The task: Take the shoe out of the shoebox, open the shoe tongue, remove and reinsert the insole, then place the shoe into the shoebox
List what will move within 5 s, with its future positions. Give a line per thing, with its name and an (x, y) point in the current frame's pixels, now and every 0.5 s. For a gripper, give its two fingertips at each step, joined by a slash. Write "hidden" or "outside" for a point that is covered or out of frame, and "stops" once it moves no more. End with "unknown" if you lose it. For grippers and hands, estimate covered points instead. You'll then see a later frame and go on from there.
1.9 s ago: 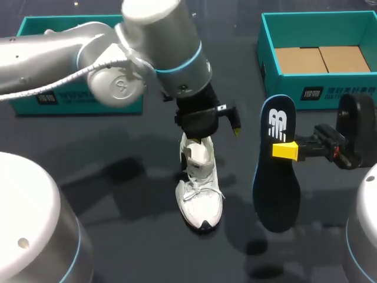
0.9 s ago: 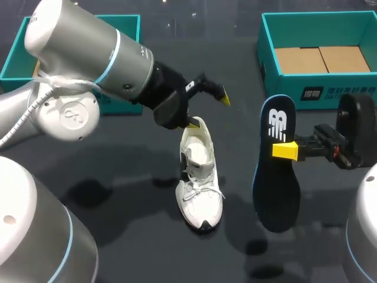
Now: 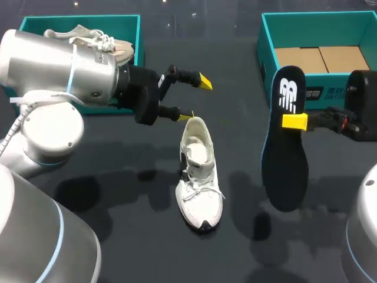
black and blue insole: (286, 141) (279, 128) (269, 117) (261, 103) (256, 96) (251, 93) (242, 90) (235, 90) (228, 90) (224, 92) (220, 96)
robot's left gripper: (210, 89)/(194, 114) (206, 87)/(193, 113) (206, 76)/(197, 103) (210, 73)/(202, 100) (211, 74)/(204, 100) (208, 67)/(201, 92) (208, 67)/(201, 91) (212, 71)/(206, 95) (220, 70)/(214, 94) (223, 82)/(220, 93) (221, 86)/(220, 92)
robot's right gripper: (281, 123)/(281, 122) (274, 107)/(273, 107) (265, 91)/(264, 92) (262, 80)/(261, 80) (255, 74)/(255, 74) (247, 69)/(247, 70) (241, 68)/(241, 69) (226, 60)/(226, 61) (222, 64)/(222, 65) (214, 73)/(214, 74) (214, 74)/(214, 75)

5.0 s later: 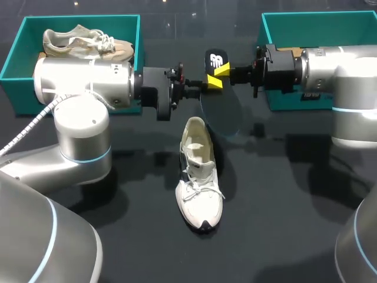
black and blue insole: (220, 96) (219, 95) (201, 102) (193, 100) (187, 89) (188, 80) (186, 75) (182, 70) (178, 67) (175, 63) (177, 68)
robot's left gripper: (221, 86)/(220, 92) (220, 89)/(220, 90) (204, 97)/(203, 99) (194, 95)/(193, 97) (187, 89)/(187, 91) (190, 85)/(190, 87) (191, 79)/(191, 80) (182, 76)/(182, 76) (180, 68)/(180, 68) (177, 57)/(177, 56) (177, 61)/(177, 60)
robot's right gripper: (214, 74)/(214, 75) (214, 71)/(214, 78) (229, 64)/(229, 89) stops

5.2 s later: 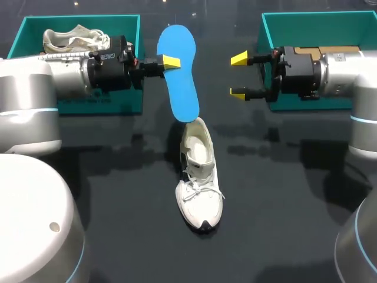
black and blue insole: (179, 73) (180, 77) (181, 81) stops
robot's left gripper: (180, 65)/(180, 64) (182, 73)/(182, 71) stops
robot's right gripper: (230, 63)/(230, 90) (233, 58)/(236, 83) (229, 48)/(240, 72) (216, 44)/(236, 64) (205, 43)/(232, 60) (193, 43)/(225, 56) (173, 33)/(208, 47) (152, 40)/(191, 46) (145, 45)/(185, 45) (149, 42)/(189, 45) (176, 47)/(215, 56)

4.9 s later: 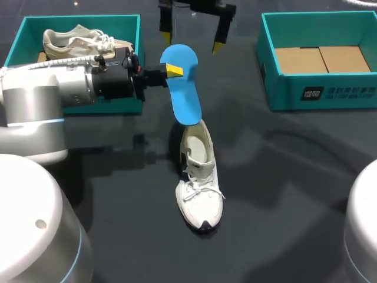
black and blue insole: (182, 83) (182, 83) (182, 83) (182, 83) (179, 79) (171, 62) (169, 49) (170, 40) (171, 41) (174, 49) (173, 54)
robot's left gripper: (183, 74)/(182, 72) (183, 74)/(182, 72) (183, 74)/(183, 72) (183, 74)/(182, 72) (180, 71)/(180, 69) (171, 56)/(171, 55) (172, 51)/(172, 51) (173, 43)/(173, 44) (173, 50)/(173, 52) (178, 57)/(177, 59) (177, 61)/(176, 63)
robot's right gripper: (170, 45)/(209, 52) (193, 52)/(229, 65) (205, 58)/(236, 77) (212, 62)/(235, 87) (217, 65)/(232, 93) (217, 66)/(227, 94) stops

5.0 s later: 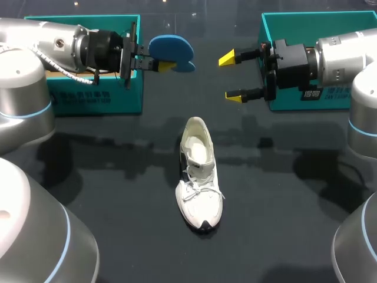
black and blue insole: (173, 54) (178, 73) (180, 83) (184, 85) (187, 84) (191, 85) (193, 87) (194, 90) (195, 91) stops
robot's left gripper: (177, 61)/(176, 63) (180, 74)/(180, 76) (181, 81)/(181, 83) (185, 82)/(185, 84) (189, 79)/(188, 80) (193, 81)/(193, 82) (193, 84)/(193, 85) (195, 87)/(195, 88) (193, 86)/(192, 92) (169, 74)/(165, 104) (164, 75)/(161, 109)
robot's right gripper: (219, 65)/(225, 94) (219, 65)/(225, 94) (218, 65)/(225, 94) (209, 67)/(215, 96) (202, 71)/(208, 99) (192, 80)/(195, 99) (194, 89)/(195, 99) (193, 96)/(193, 100) (193, 99)/(193, 101) (195, 102)/(196, 103) (198, 100)/(198, 101)

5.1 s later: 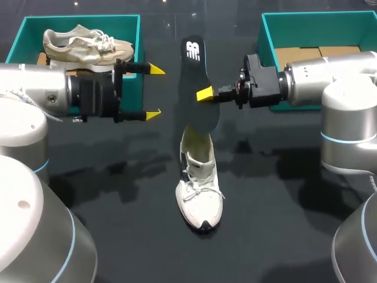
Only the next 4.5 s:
robot's left gripper: (163, 76)/(159, 110) (163, 77)/(159, 112) (156, 91)/(152, 123) (157, 103)/(153, 131) (163, 113)/(159, 140) (167, 124)/(164, 152) (168, 127)/(166, 154) (176, 129)/(175, 154) (179, 131)/(177, 157) (180, 130)/(178, 156)
robot's right gripper: (197, 98)/(197, 98) (199, 97)/(199, 98) (201, 100)/(201, 100) (202, 102)/(202, 102) (199, 105)/(199, 105) (199, 111)/(199, 111) (197, 110)/(197, 110) (200, 111)/(200, 110) (198, 111)/(198, 110) (196, 106)/(196, 106)

